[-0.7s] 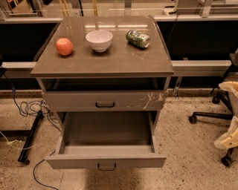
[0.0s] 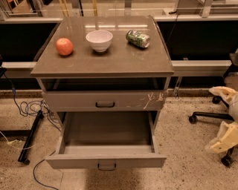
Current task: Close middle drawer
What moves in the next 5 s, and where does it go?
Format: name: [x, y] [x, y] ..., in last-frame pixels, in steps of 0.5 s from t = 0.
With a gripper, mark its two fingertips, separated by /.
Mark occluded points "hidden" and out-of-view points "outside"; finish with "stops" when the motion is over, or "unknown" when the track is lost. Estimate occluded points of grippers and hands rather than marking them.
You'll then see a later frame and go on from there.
robot gripper: [210, 90]/[206, 149] [180, 104]/[178, 157] [150, 118]/[150, 164] [146, 135]/[146, 152] [144, 140]/[144, 146] [138, 144]/[139, 149] [129, 151]/[129, 156] [122, 156]/[122, 161] [124, 162]/[123, 166] [126, 167]/[126, 171] [127, 166]/[127, 170]

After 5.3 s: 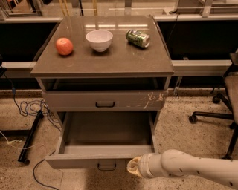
gray drawer with black handle: [107, 141] [107, 141] [107, 141] [107, 139] [107, 137] [107, 134] [107, 130] [108, 128] [108, 126] stops
robot gripper: [128, 165]/[128, 169] [127, 164]/[126, 167] [127, 164]/[126, 167] [125, 160]/[124, 165] [123, 157]/[122, 163] [121, 146]/[120, 150] [121, 140]/[121, 143] [120, 133]/[119, 136] [121, 133]/[120, 136] [120, 133]/[118, 142] [120, 134]/[115, 149]

